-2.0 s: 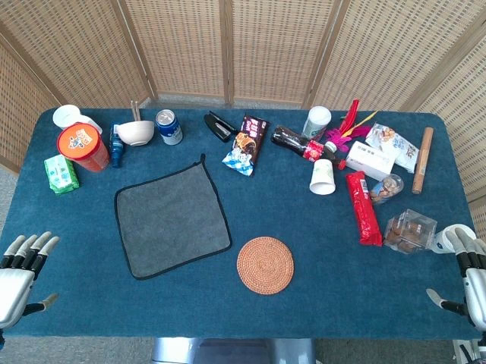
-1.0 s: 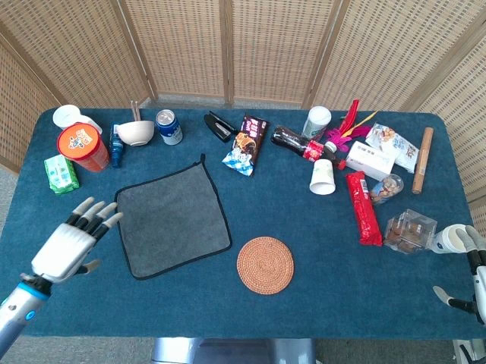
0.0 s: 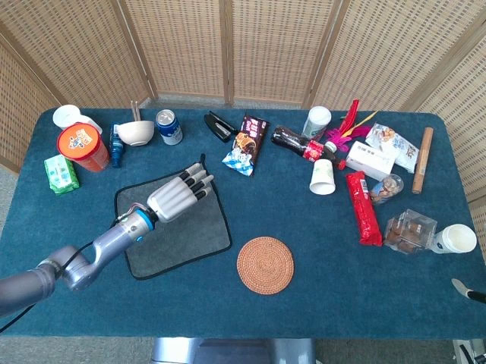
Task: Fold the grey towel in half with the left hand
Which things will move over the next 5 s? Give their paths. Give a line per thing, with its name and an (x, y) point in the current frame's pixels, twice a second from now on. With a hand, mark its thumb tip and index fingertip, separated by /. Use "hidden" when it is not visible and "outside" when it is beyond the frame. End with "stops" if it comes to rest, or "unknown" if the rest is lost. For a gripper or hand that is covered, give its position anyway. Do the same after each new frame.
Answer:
grey and blue towel: (172, 220) (172, 220) (172, 220) (172, 220) (172, 220) (172, 220) (172, 220) (171, 220) (169, 221) (162, 224) (155, 226)
left robot hand: (195, 201)/(211, 189) (210, 194)/(221, 190) (215, 193)/(225, 192) (218, 196)/(228, 195) (219, 197)/(228, 198) (218, 198)/(226, 198) (218, 199)/(224, 198) (216, 199)/(222, 198) (208, 200)/(214, 199) (186, 209)/(194, 204) (164, 218)/(171, 214)

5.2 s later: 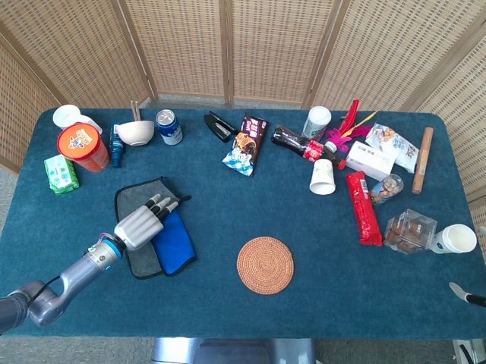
left robot hand: (156, 221)/(163, 218) (150, 219)/(158, 216) (141, 219)/(148, 216) (137, 221)/(144, 217) (137, 224)/(147, 216) (136, 227)/(150, 211) (127, 228)/(142, 213) (115, 232)/(128, 222) (111, 226)/(126, 211) (136, 219)/(154, 206) (158, 214)/(174, 205)
right robot hand: (450, 284)/(481, 227) (449, 284)/(480, 227) (448, 284)/(477, 227) (447, 284)/(476, 227) (446, 284)/(474, 228) (445, 285)/(472, 229) (444, 286)/(470, 230) (441, 287)/(467, 231) stops

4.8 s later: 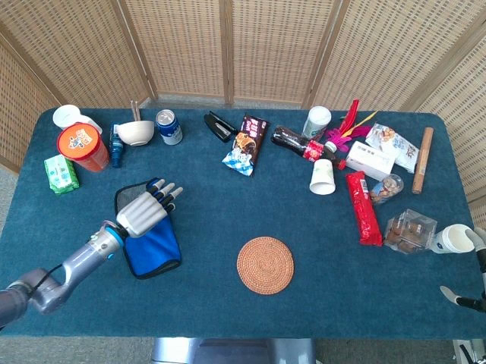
left robot hand: (158, 215)/(174, 206) (159, 211)/(173, 202) (161, 212)/(173, 206) (162, 212)/(171, 207) (162, 212)/(169, 208) (157, 208)/(163, 204) (147, 204)/(151, 200) (143, 202)/(149, 196) (142, 199)/(152, 186) (145, 201)/(162, 179) (152, 206)/(168, 189)
right robot hand: (440, 287)/(466, 231) (440, 287)/(465, 231) (438, 287)/(462, 231) (437, 288)/(461, 232) (436, 289)/(460, 232) (435, 290)/(458, 233) (433, 290)/(455, 234) stops

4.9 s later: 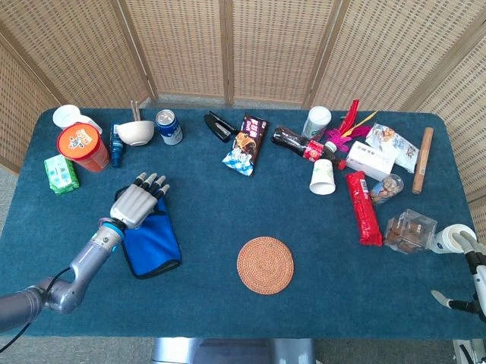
left robot hand: (152, 206)/(169, 187) (155, 206)/(165, 198) (157, 204)/(168, 196) (157, 203)/(168, 195) (157, 203)/(167, 196) stops

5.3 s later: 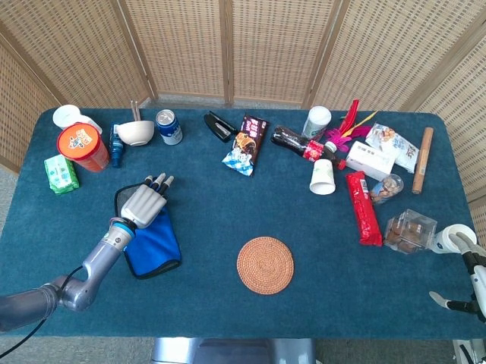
left robot hand: (158, 204)/(164, 200) (157, 204)/(162, 200) (155, 203)/(160, 199) (151, 202)/(156, 198) (142, 203)/(146, 196) (132, 207)/(137, 195) (130, 206)/(135, 192) (127, 204)/(134, 189) (125, 203)/(131, 186) (123, 203)/(129, 184) (117, 200)/(128, 180)
right robot hand: (430, 292)/(450, 235) (430, 292)/(450, 235) (429, 292)/(449, 235) (428, 293)/(448, 235) (427, 293)/(446, 236) (425, 293)/(444, 236) (426, 292)/(445, 235) (433, 285)/(456, 229) (441, 274)/(473, 219) (445, 267)/(482, 214) (445, 267)/(483, 214)

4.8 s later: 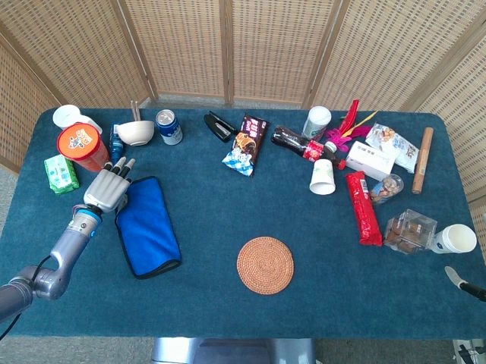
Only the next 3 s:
left robot hand: (123, 202)/(130, 183) (111, 201)/(129, 173) (105, 206)/(130, 162) (97, 210)/(114, 163) (81, 227)/(92, 177) (64, 246)/(63, 192) (49, 264)/(41, 210)

